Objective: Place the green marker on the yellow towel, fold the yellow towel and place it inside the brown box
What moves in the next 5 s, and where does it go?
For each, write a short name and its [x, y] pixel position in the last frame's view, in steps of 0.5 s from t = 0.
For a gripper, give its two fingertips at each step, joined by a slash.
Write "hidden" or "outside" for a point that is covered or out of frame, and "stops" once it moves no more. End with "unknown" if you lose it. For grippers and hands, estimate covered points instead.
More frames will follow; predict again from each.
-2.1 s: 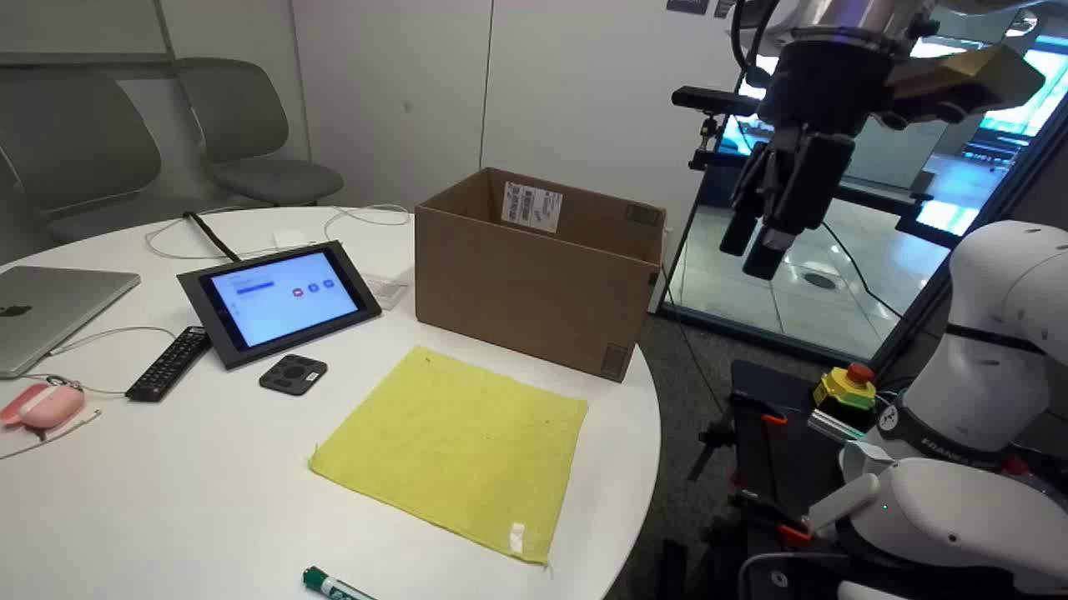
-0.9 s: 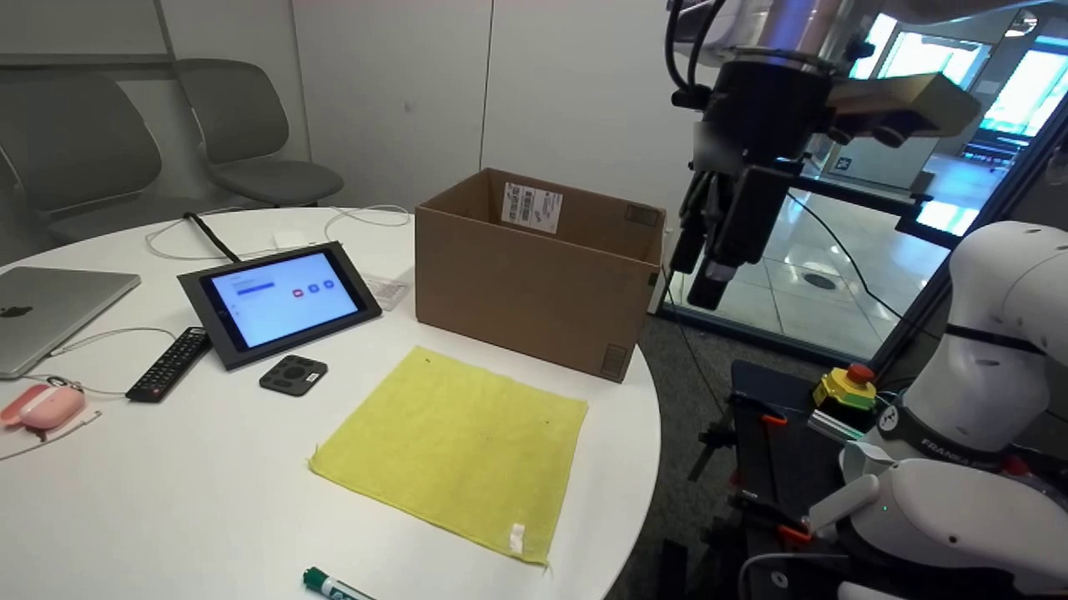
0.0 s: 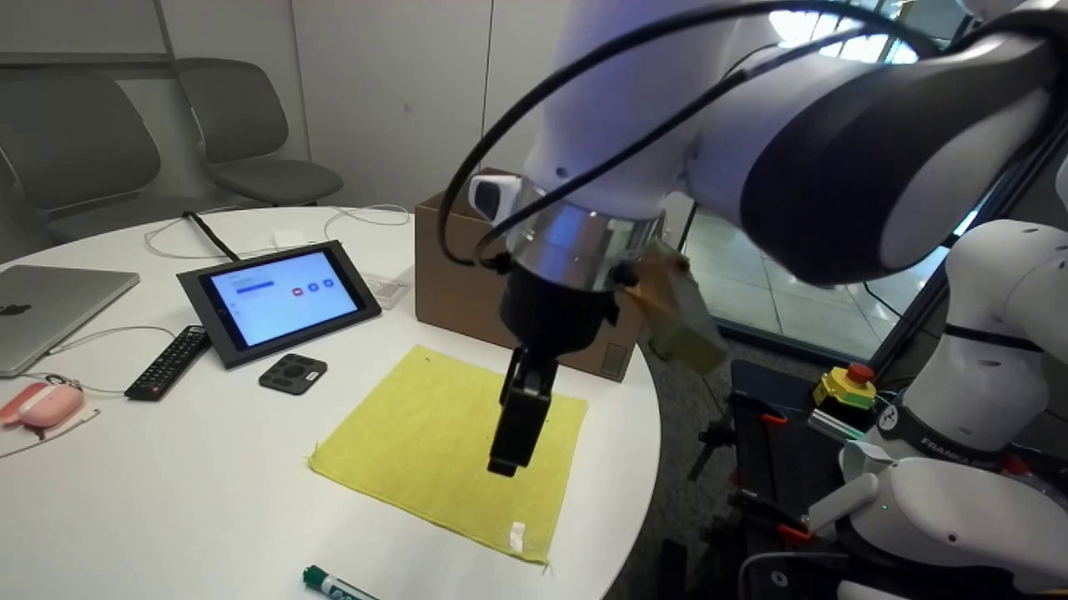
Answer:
green marker: [347, 593] [347, 593] [347, 593] [347, 593] [347, 593] [347, 593] [340, 597] [340, 595] [344, 547] [392, 479] [434, 443]
gripper: [517, 392]/[501, 464] [472, 462]/[449, 541] [430, 513]/[400, 597] [389, 576]/outside [366, 574]/outside [366, 557]/outside [351, 585]/outside [352, 588]/outside [354, 543]/[345, 558] [387, 472]/[379, 483] [433, 432]/[425, 441]

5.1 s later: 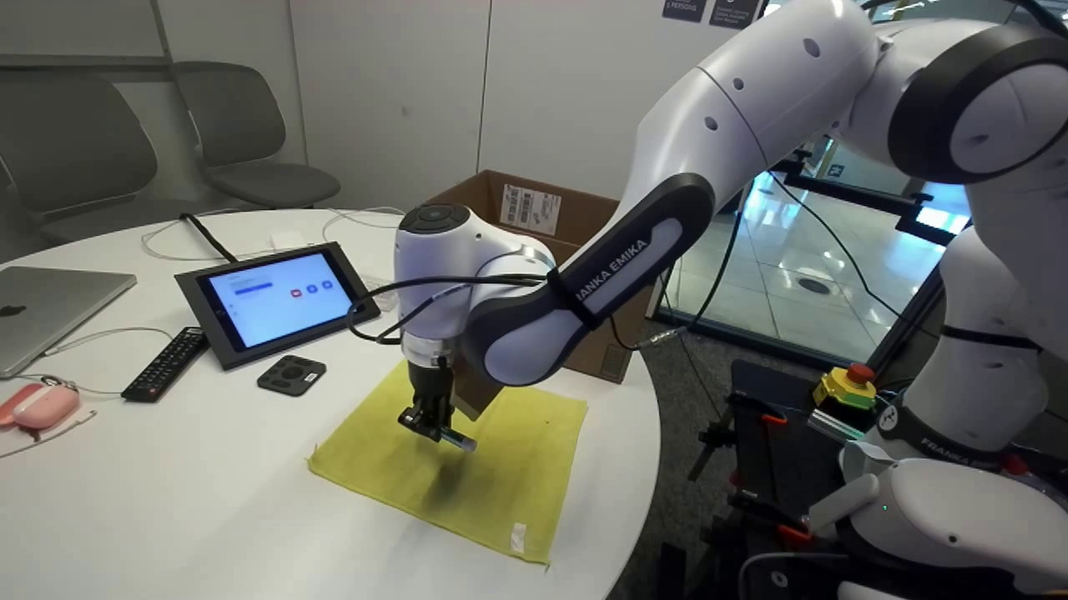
green marker: [446, 433] [467, 424] [477, 423] [479, 425] [481, 425] [481, 425] [481, 425] [482, 424] [486, 422] stops
gripper: [442, 428]/[434, 436] [472, 417]/[465, 424] [488, 415]/[473, 431] [501, 404]/[465, 435] [542, 383]/[506, 409] [574, 362]/[543, 382] [583, 370]/[553, 390] [586, 393]/[558, 417] [583, 399]/[560, 418] [570, 411]/[565, 417] [564, 414]/[563, 415]

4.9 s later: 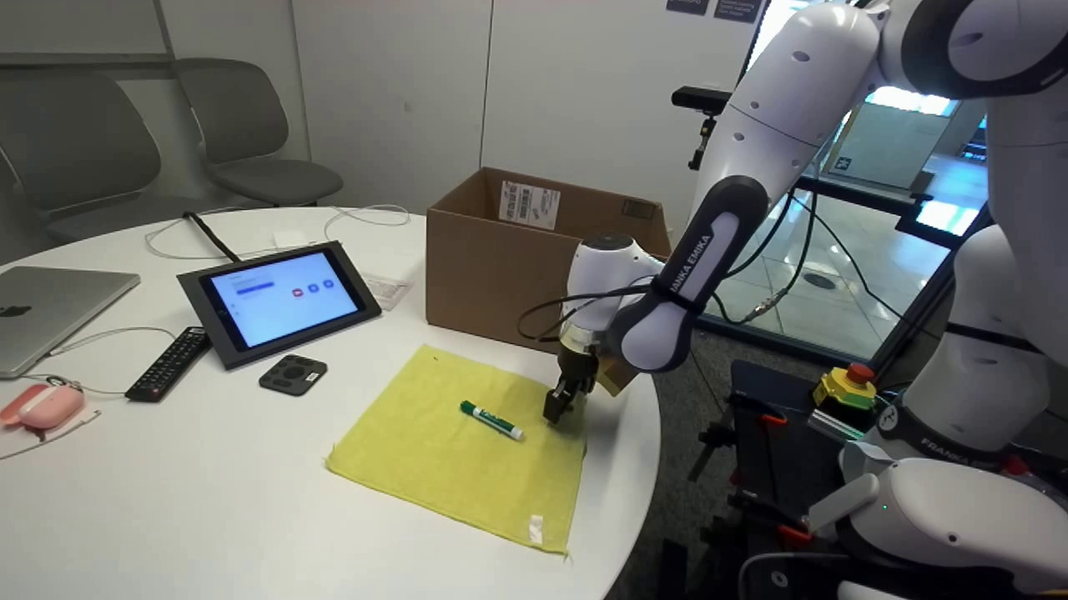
yellow towel: [467, 448] [465, 451] [463, 455] [462, 469] [464, 479] stops
gripper: [566, 416]/[566, 416] [552, 406]/[551, 406] [538, 420]/[538, 420] [539, 472]/[538, 473] [541, 527]/[541, 528] [520, 538]/[517, 546] [501, 499]/[486, 543] [462, 418]/[439, 470] [442, 405]/[417, 452] [434, 413]/[408, 459] [426, 399]/[399, 443]

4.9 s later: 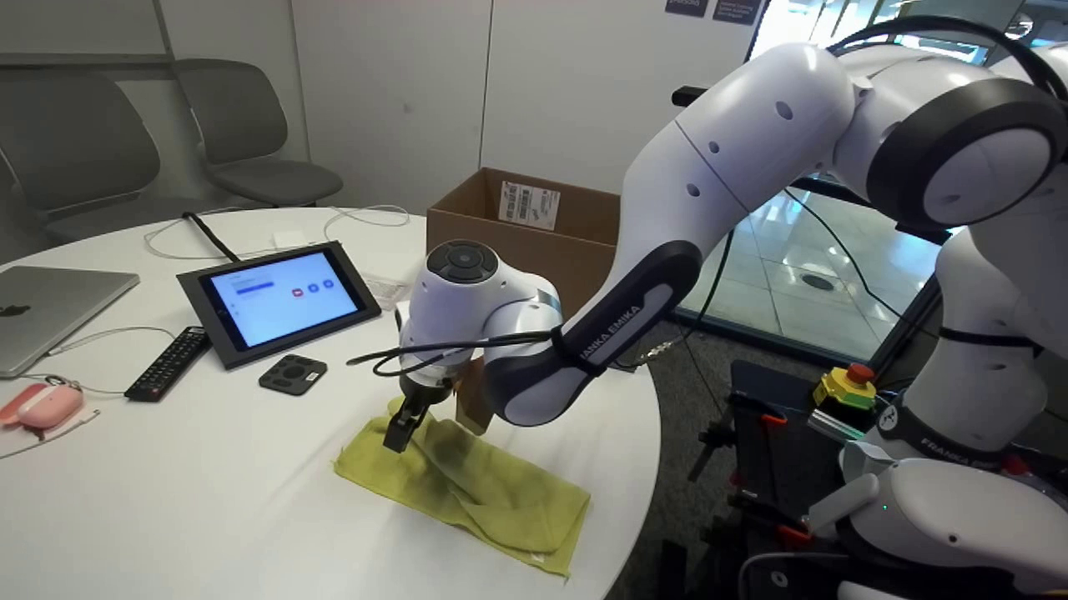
yellow towel: [464, 485] [464, 485] [464, 485] [464, 483] [457, 482] [453, 492] [447, 503] stops
gripper: [426, 402]/[400, 446] [428, 394]/[401, 437] [432, 406]/[413, 437] [421, 419]/[417, 426] [407, 424]/[405, 427] [388, 462]/[385, 466] [385, 496]/[381, 500] [385, 504]/[361, 530] [370, 488]/[320, 553] [429, 470]/[416, 533] [504, 448]/[530, 494]

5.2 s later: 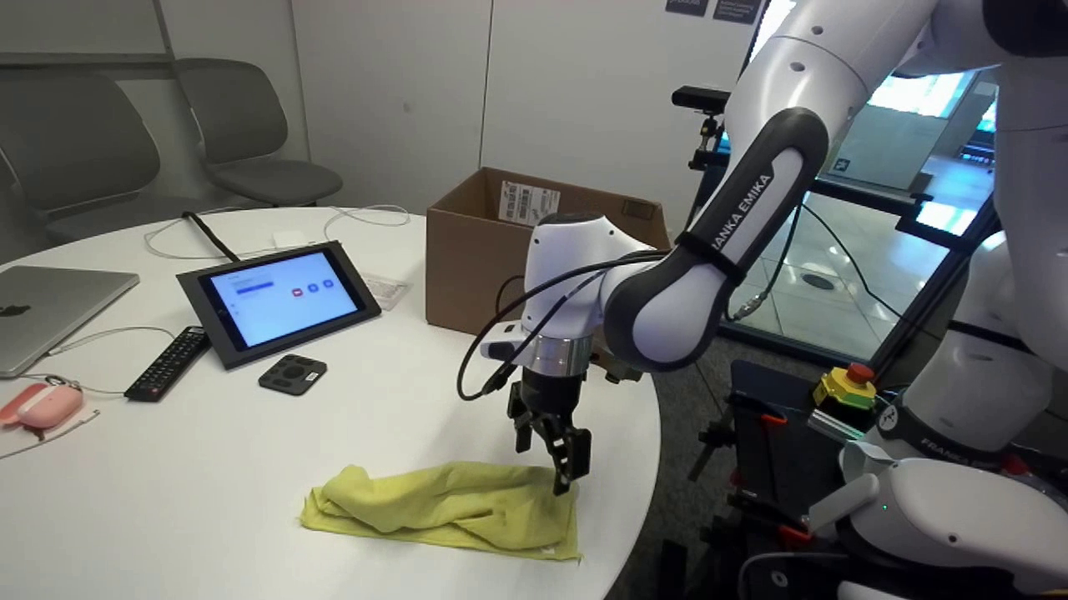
yellow towel: [444, 510] [444, 510] [444, 510] [444, 510] [444, 510] [444, 510] [445, 509] [446, 508] [446, 507] [441, 505] [413, 499]
gripper: [522, 451]/[558, 491] [550, 473]/[602, 501] [539, 474]/[591, 508] [551, 482]/[604, 514] [557, 483]/[609, 515] [553, 486]/[601, 519] [552, 493]/[573, 510] [559, 496]/[561, 498] [548, 478]/[549, 480] [523, 477]/[525, 479] [473, 479]/[473, 481]

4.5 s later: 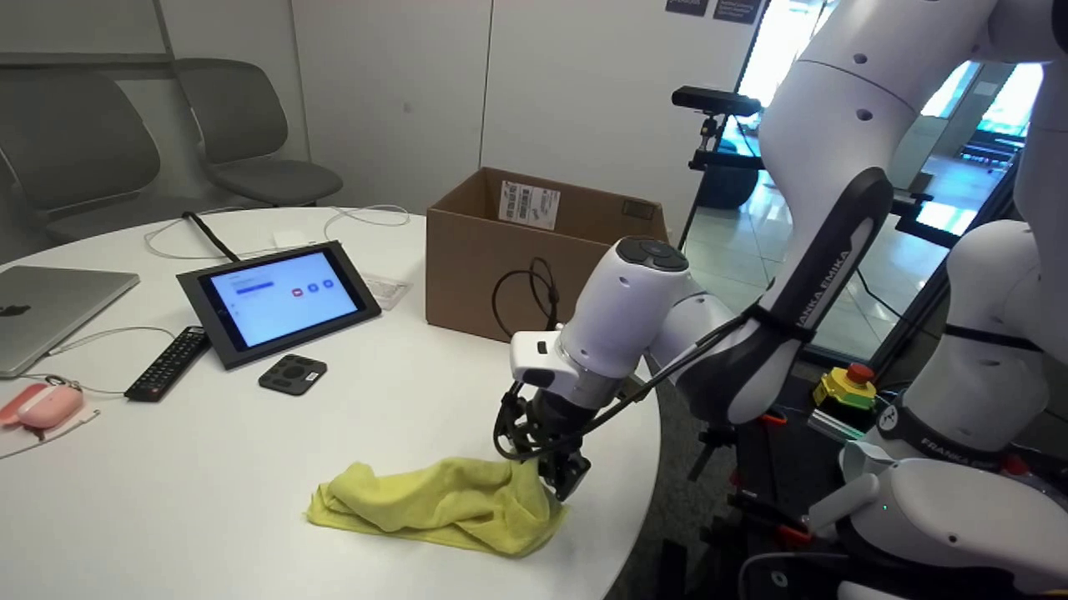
yellow towel: [441, 505] [411, 498] [382, 492] [366, 491] [347, 501] [349, 500] [349, 500] hidden [349, 500] stops
gripper: [521, 478]/[523, 480] [469, 478]/[469, 480] [429, 457]/[429, 460] [427, 431]/[418, 458] [403, 413]/[381, 470] [356, 419]/[322, 483] [311, 482]/[266, 565] [298, 526]/outside [296, 505]/[246, 588] [315, 502]/[269, 577] [321, 492]/[275, 562]

